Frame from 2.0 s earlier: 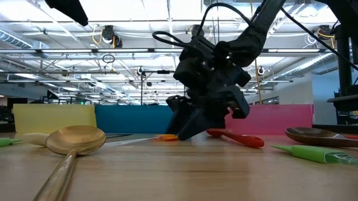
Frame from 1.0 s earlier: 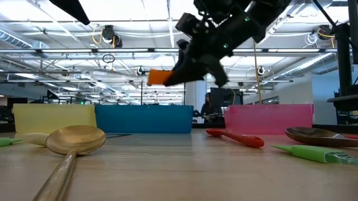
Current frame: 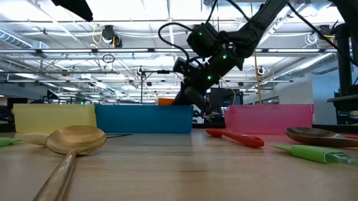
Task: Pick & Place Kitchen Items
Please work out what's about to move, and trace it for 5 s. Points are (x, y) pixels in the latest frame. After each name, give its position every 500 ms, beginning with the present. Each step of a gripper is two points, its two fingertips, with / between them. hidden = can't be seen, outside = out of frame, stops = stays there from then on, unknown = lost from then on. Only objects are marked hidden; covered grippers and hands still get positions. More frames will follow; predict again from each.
robot's left gripper: (93, 21)/(92, 17) (93, 21)/(91, 17) (90, 23)/(92, 16) (53, 69)/(60, 65) outside/(2, 127) outside/(1, 125) outside outside outside/(19, 135) outside outside
robot's right gripper: (171, 108)/(171, 108) (169, 111)/(170, 109) (163, 96)/(164, 92) (158, 79)/(159, 75) (154, 73)/(155, 69) (160, 83)/(160, 78) (159, 72)/(160, 66) stops

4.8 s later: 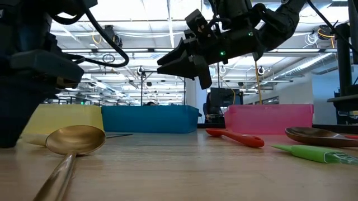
green spatula with clear handle: hidden hidden hidden (96, 78) (139, 78) (147, 85) hidden hidden hidden hidden hidden
robot's left gripper: outside outside (41, 111)/(43, 111) (124, 73)/(126, 73) (164, 66)/(165, 66) (160, 90)/(160, 91) (166, 110)/(166, 112) (170, 96)/(170, 99) (161, 67)/(163, 66) (161, 65)/(161, 63) (146, 48)/(146, 47)
robot's right gripper: (158, 71)/(158, 64) (158, 71)/(158, 64) (158, 71)/(158, 65) (164, 84)/(164, 78) (195, 93)/(197, 88) (221, 83)/(222, 83) (227, 78)/(227, 80) (229, 81)/(229, 84) (234, 56)/(233, 62) (309, 91)/(306, 96) (343, 110)/(342, 111)

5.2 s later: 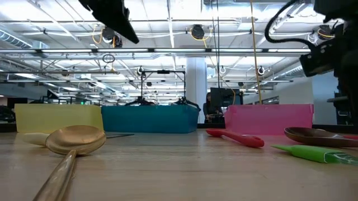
red spatula with clear handle: (351, 137) (350, 137) (348, 136) (345, 132) (341, 124) (307, 106) (254, 81) (201, 56) (171, 72) (170, 96) hidden
blue plastic bin: (150, 119) (150, 119) (150, 119) (150, 119) (150, 119) (150, 119) (150, 119) (150, 119) (150, 119) (153, 119) (159, 119)
robot's left gripper: (136, 43)/(134, 42) (128, 37)/(127, 34) (122, 43)/(122, 39) (122, 43)/(121, 40) (122, 43)/(121, 40) (122, 43)/(121, 40) (121, 41)/(120, 37) (120, 40)/(120, 36) (119, 38)/(120, 35) (118, 39)/(120, 37) (119, 43)/(122, 41)
robot's right gripper: outside (357, 140)/(354, 141) (355, 150)/(349, 148) (345, 148)/(345, 147) (341, 139)/(340, 140) (293, 93)/(292, 94) (226, 43)/(226, 44) (188, 39)/(188, 40) (154, 55)/(155, 55) (159, 90)/(160, 90) (167, 105)/(168, 105)

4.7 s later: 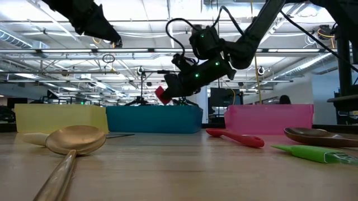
blue plastic bin: (154, 119) (162, 119) (169, 119) (175, 119) stops
robot's left gripper: (119, 41)/(121, 39) (119, 44)/(122, 43) (119, 44)/(122, 43) (119, 44)/(122, 43) (119, 46)/(121, 44) (119, 46)/(121, 44) (119, 46)/(121, 44) (119, 45)/(121, 44) (121, 42)/(124, 41) (127, 31)/(130, 29) (127, 31)/(130, 29)
robot's right gripper: (163, 98)/(164, 98) (166, 109)/(167, 109) (168, 116)/(171, 116) (165, 107)/(169, 107) (162, 58)/(165, 61) (177, 58)/(178, 64) (209, 70)/(208, 79) (231, 59)/(231, 74) (269, 72)/(265, 86) (301, 137)/(292, 144) (289, 141)/(275, 147)

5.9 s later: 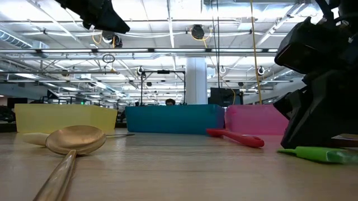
green spatula with clear handle: (327, 155) (336, 159) (342, 161) (342, 161) (343, 160) (344, 153) (342, 144) (202, 125) (167, 76) (168, 89) (170, 102)
robot's left gripper: (127, 31)/(130, 29) (127, 31)/(130, 29) (127, 31)/(130, 29) (127, 35)/(131, 32) (131, 35)/(133, 31) (130, 35)/(133, 32) (130, 35)/(133, 32) (130, 35)/(133, 32) (130, 36)/(132, 33) (129, 39)/(131, 36) (128, 39)/(130, 37)
robot's right gripper: (305, 165)/(300, 165) (301, 152)/(301, 152) (279, 94)/(276, 96) (351, 142)/(299, 137) outside/(287, 150) (352, 184)/(278, 169) (302, 175)/(294, 174) (256, 136)/(255, 135) (196, 84)/(196, 84) (207, 91)/(208, 91) (196, 95)/(196, 94)

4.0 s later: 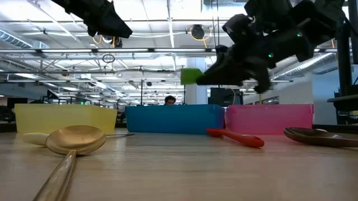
green spatula with clear handle: (167, 76) (168, 89) (170, 102) (171, 109) hidden hidden hidden hidden hidden hidden hidden
robot's left gripper: (130, 36)/(132, 33) (129, 39)/(131, 36) (128, 39)/(130, 37) (128, 39)/(130, 38) (126, 42)/(128, 41) (123, 47)/(125, 46) stops
robot's right gripper: (196, 84)/(196, 84) (207, 91)/(208, 91) (196, 95)/(196, 94) (197, 112)/(198, 110) (191, 107)/(194, 104) (178, 86)/(183, 82) (180, 61)/(186, 60) (197, 84)/(202, 86) (211, 90)/(217, 96) (220, 127)/(226, 128) (225, 136)/(233, 137)

